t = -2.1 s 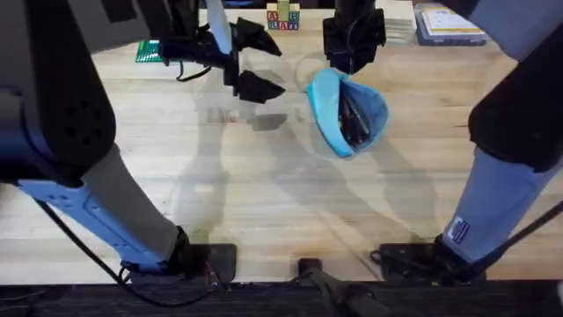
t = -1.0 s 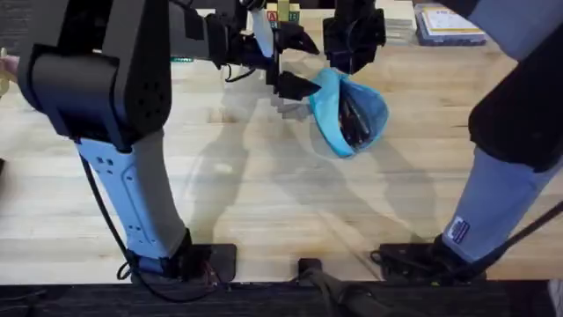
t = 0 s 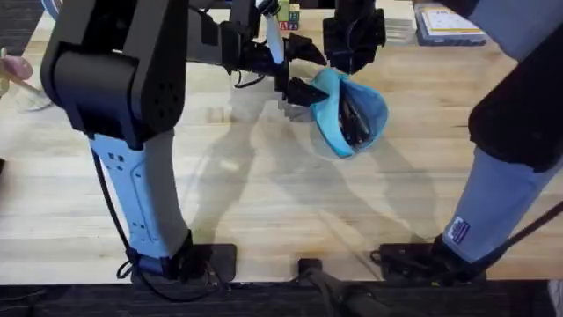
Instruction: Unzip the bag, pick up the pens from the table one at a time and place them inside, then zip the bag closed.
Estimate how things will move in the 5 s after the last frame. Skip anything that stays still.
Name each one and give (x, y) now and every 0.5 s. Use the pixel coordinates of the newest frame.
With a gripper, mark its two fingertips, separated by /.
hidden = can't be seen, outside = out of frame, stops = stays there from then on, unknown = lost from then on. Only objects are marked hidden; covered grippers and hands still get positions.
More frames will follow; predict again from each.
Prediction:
robot's left gripper: (327, 63)/(330, 91) (327, 67)/(329, 86) (326, 74)/(326, 75) stops
robot's right gripper: (352, 67)/(352, 67) (352, 67)/(352, 67) (352, 67)/(352, 67) (355, 75)/(356, 75) (366, 85)/(366, 85) (392, 118)/(392, 118) (406, 116)/(406, 116) (379, 104)/(435, 115) (399, 71)/(460, 93) (361, 36)/(417, 57) (359, 20)/(405, 48)

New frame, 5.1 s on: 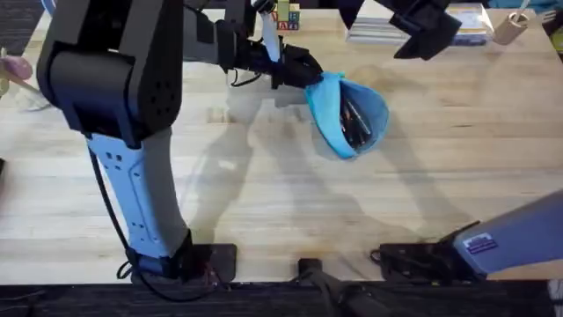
light blue zippered pouch: (347, 114) (347, 114) (347, 114) (347, 114) (347, 114) (347, 114) (347, 114) (348, 114) (351, 116) (353, 118) (355, 121)
robot's right gripper: (356, 22)/(400, 49) (342, 41)/(378, 65) (331, 56)/(360, 77) (331, 67)/(355, 83) (336, 73)/(345, 79) (340, 77)/(342, 78) (342, 77)/(342, 77) (348, 66)/(348, 66) (350, 66)/(350, 66) (355, 74)/(355, 74) (356, 86)/(356, 86)

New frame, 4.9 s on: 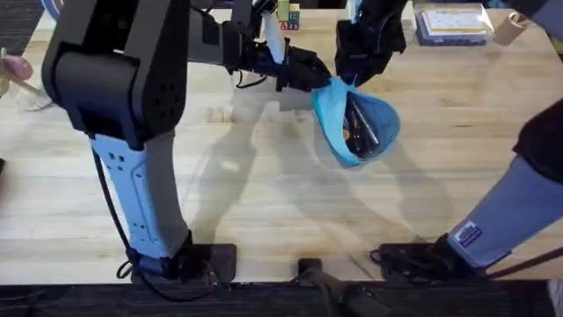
robot's right gripper: (355, 81)/(355, 81) (369, 105)/(369, 105) (388, 138)/(388, 138) (407, 172)/(407, 172) (411, 177)/(411, 177) (410, 177)/(411, 177) (407, 178)/(407, 178) (414, 161)/(422, 161) (404, 170)/(454, 162) (404, 168)/(454, 163) (409, 168)/(461, 166)

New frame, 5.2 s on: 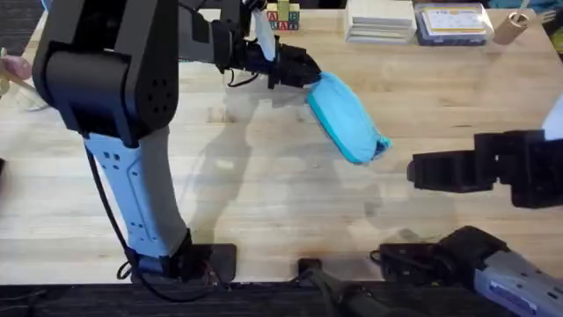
robot's right gripper: (413, 169)/(466, 167) (425, 150)/(478, 174) (432, 136)/(477, 178) (426, 129)/(468, 175) (435, 105)/(446, 164) (438, 104)/(443, 164) (427, 99)/(436, 156) (418, 97)/(430, 150) (399, 101)/(410, 149) (387, 123)/(397, 166) (388, 127)/(397, 166)

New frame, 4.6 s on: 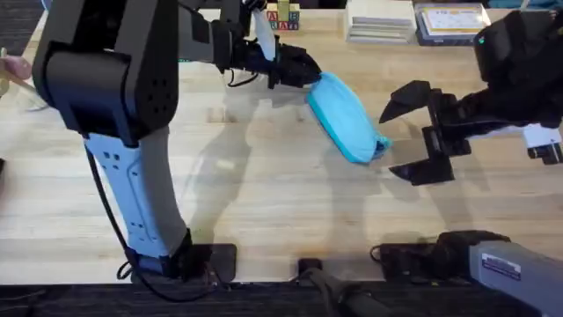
light blue zippered pouch: (346, 118) (346, 118) (346, 118) (346, 118) (346, 118) (346, 118) (345, 118) (345, 118) (350, 118) (364, 126) (374, 137)
robot's right gripper: (386, 124)/(396, 167) (388, 127)/(397, 166) (387, 137)/(395, 168) (389, 141)/(394, 163) (387, 134)/(391, 156) (388, 136)/(390, 153) (388, 141)/(389, 148) (389, 144)/(389, 144) (397, 137)/(397, 137) (420, 155)/(420, 155) (430, 164)/(430, 164)

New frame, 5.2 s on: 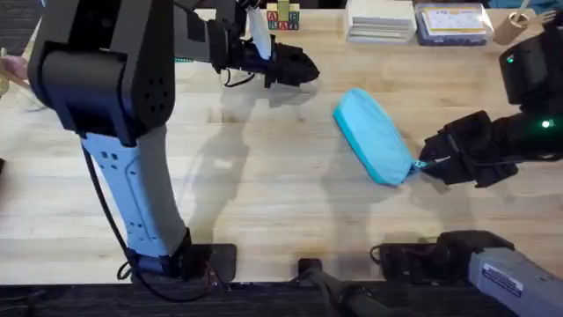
robot's left gripper: (319, 71)/(319, 71) (317, 60)/(320, 83) (320, 45)/(322, 76) (319, 25)/(324, 59) (335, 30)/(338, 71) (358, 65)/(351, 107) (370, 77)/(359, 119) (377, 78)/(363, 120) (379, 81)/(365, 123) (378, 83)/(364, 125) (372, 92)/(359, 131)

